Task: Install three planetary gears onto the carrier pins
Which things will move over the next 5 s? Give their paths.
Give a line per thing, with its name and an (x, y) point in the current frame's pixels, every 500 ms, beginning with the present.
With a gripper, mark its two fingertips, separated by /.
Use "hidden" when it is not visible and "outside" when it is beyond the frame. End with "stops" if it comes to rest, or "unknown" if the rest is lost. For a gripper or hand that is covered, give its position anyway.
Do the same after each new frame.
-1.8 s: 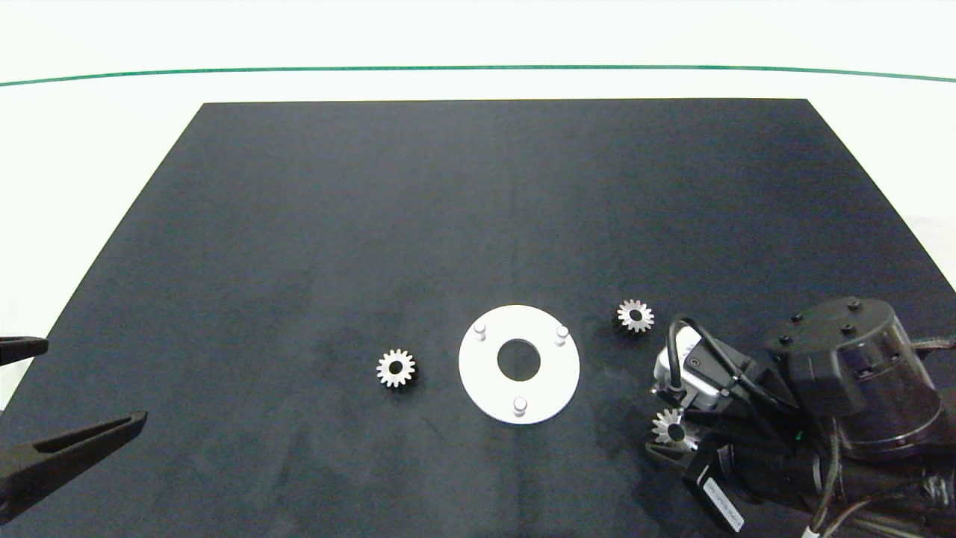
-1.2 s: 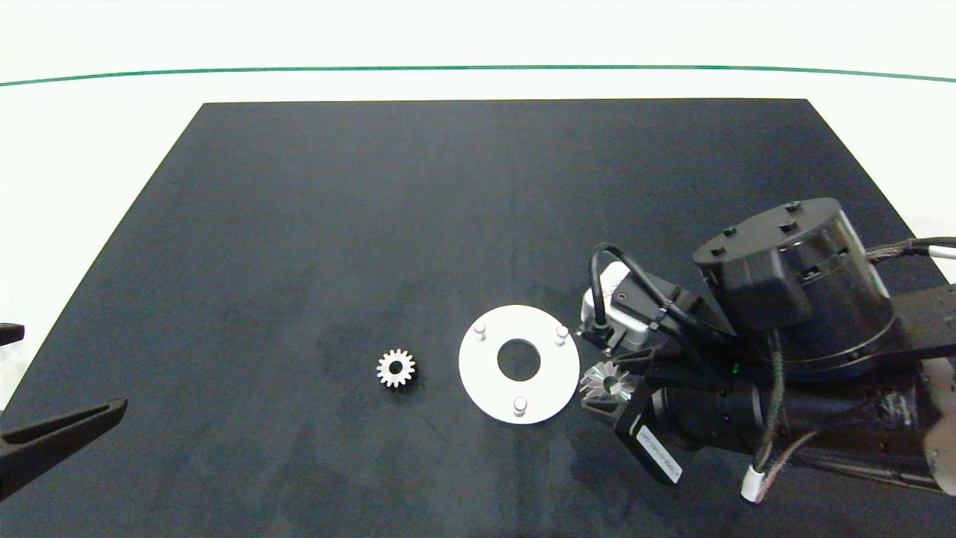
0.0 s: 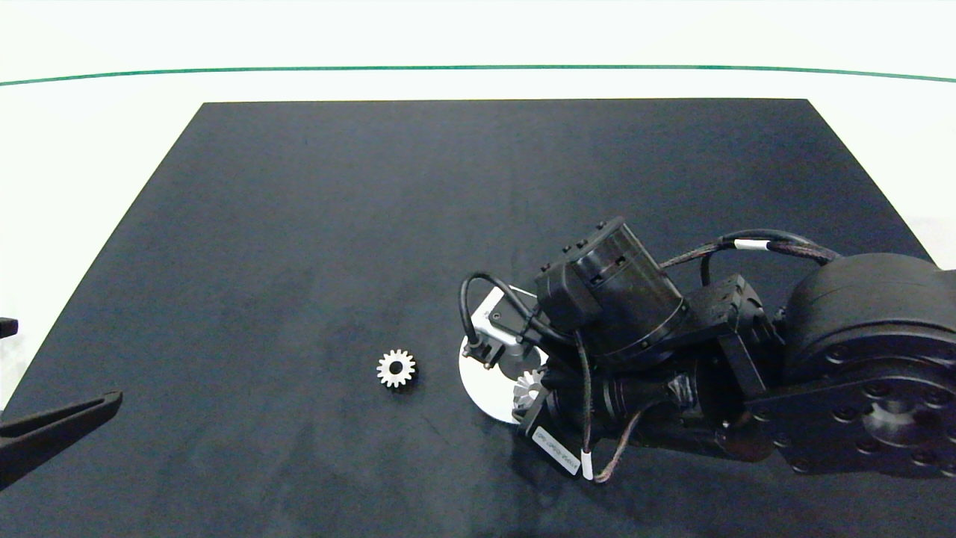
robot's right gripper: (529, 389)/(530, 388) (519, 396)/(519, 395) (516, 396)/(517, 395) (514, 397)/(515, 397) (490, 441)/(538, 358) (504, 417)/(557, 337) (636, 327)/(703, 264) (670, 328)/(737, 279) (633, 334)/(693, 290) (615, 334)/(672, 292) (607, 334)/(659, 295)

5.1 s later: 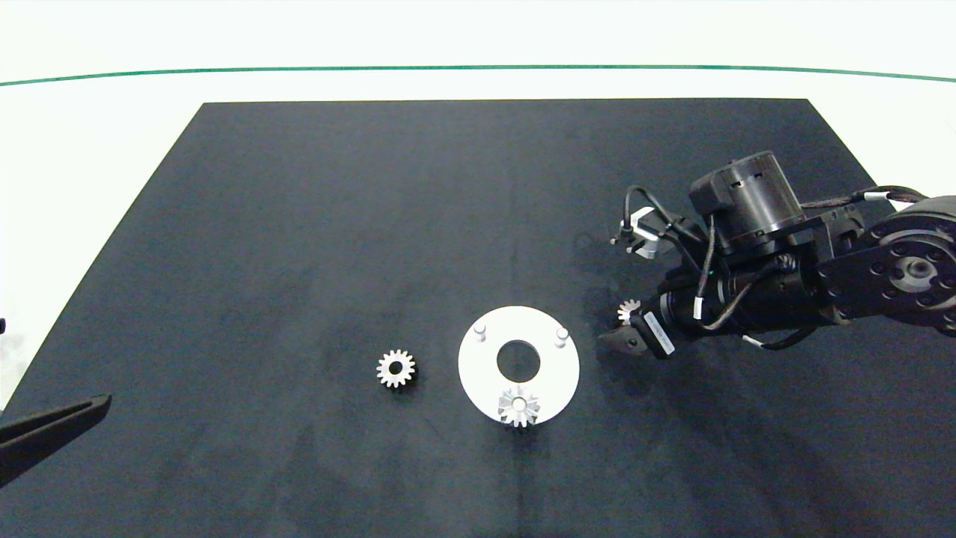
small silver gear: (635, 318) (635, 318) (635, 318) (635, 318) (634, 318) (633, 318) (633, 318) (636, 310) (612, 303) (589, 316) (576, 326)
robot's right gripper: (607, 334)/(657, 296) (609, 331)/(651, 299) (613, 326)/(646, 301) (616, 326)/(641, 308) (619, 321)/(635, 309) (623, 319)/(631, 313) (627, 316)/(628, 315) (632, 307)/(632, 307) (612, 301)/(612, 300) (585, 315)/(586, 314) (575, 323)/(575, 322)

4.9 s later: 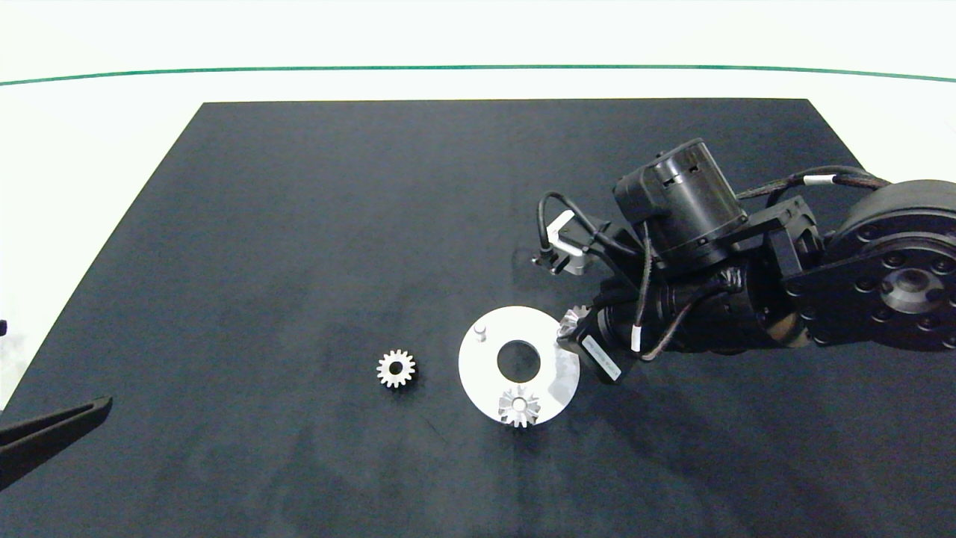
small silver gear: (577, 326) (572, 328) (567, 330) (563, 331) stops
robot's left gripper: outside/(109, 411) outside/(109, 412) outside/(108, 413) outside/(108, 413) outside/(109, 415) outside/(108, 414) outside/(109, 413) (9, 340)/(117, 418) (108, 343)/(202, 405) (196, 350)/(275, 403) (265, 351)/(335, 408)
robot's right gripper: (575, 322)/(576, 321) (565, 323)/(565, 323) (559, 328)/(560, 327) (560, 327)/(561, 327) (560, 325)/(560, 325) (532, 357)/(583, 297) (551, 360)/(604, 298) (731, 415)/(795, 344) (871, 513)/(951, 433) outside outside

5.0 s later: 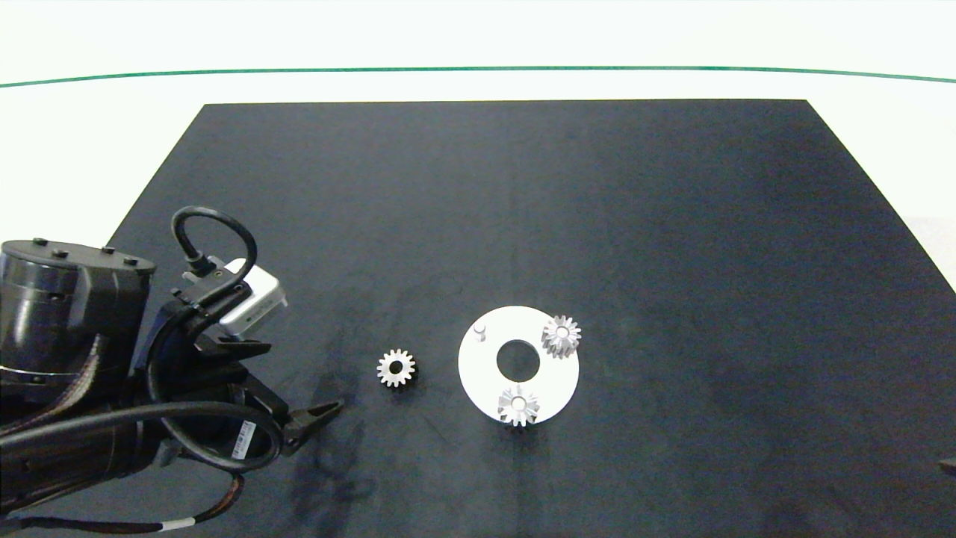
robot's left gripper: (265, 351)/(335, 408) (319, 353)/(384, 413) (353, 346)/(416, 404) (366, 346)/(427, 403) (371, 352)/(424, 401) (381, 353)/(425, 392) (386, 359)/(419, 389) (390, 363)/(414, 385) (395, 368)/(409, 381) (399, 373)/(405, 378) (402, 376)/(402, 376)

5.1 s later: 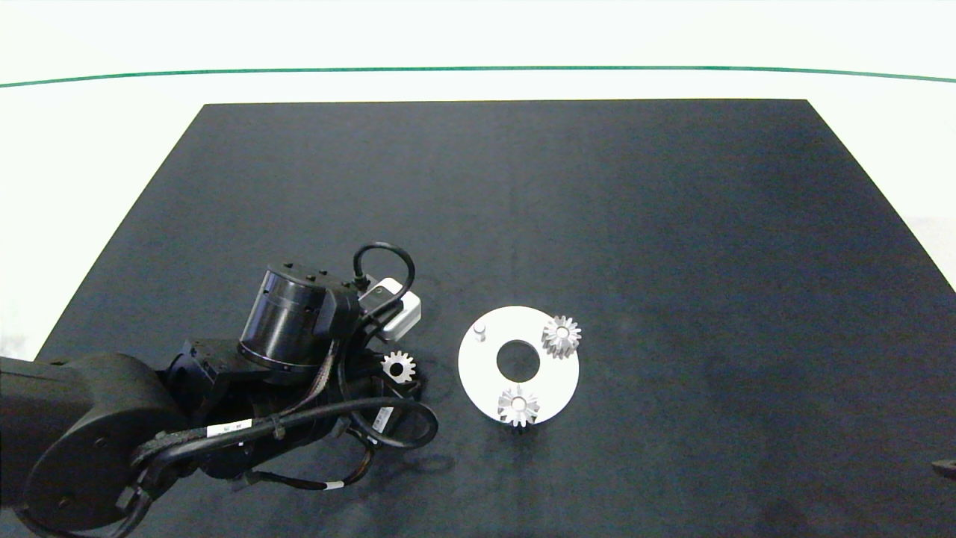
small silver gear: (396, 369) (396, 372) (397, 365) (406, 351) (439, 327) (473, 313) (489, 316) stops
robot's left gripper: (402, 376)/(402, 376) (402, 379)/(402, 379) (402, 384)/(402, 384) (410, 355)/(410, 355) (442, 331)/(442, 331) (480, 321)/(480, 321) (495, 322)/(495, 322) (491, 326)/(491, 326) stops
robot's right gripper: outside/(952, 467) outside/(951, 468) outside/(951, 472) outside outside outside outside outside outside outside outside

